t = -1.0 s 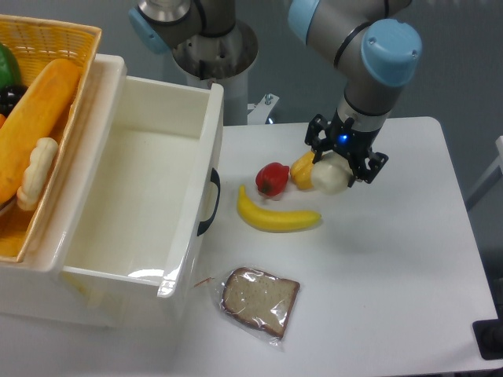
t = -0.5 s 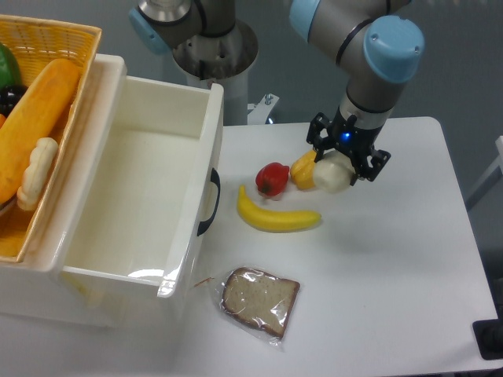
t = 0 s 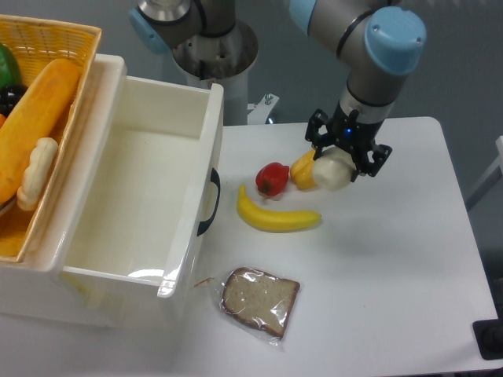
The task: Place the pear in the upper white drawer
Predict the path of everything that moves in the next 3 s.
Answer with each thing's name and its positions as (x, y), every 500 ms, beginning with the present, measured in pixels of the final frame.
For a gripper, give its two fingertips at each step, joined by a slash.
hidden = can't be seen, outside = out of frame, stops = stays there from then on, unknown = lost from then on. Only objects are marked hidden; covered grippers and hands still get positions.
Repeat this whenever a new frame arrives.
pale pear: (333, 170) (310, 156) (262, 133) (207, 132) (186, 139) (164, 145) (147, 151)
gripper: (348, 176)/(324, 162) (324, 162)/(298, 150) (279, 132)/(249, 124) (216, 137)/(184, 126) (191, 144)/(154, 128) (197, 145)/(145, 123) (233, 140)/(182, 123)

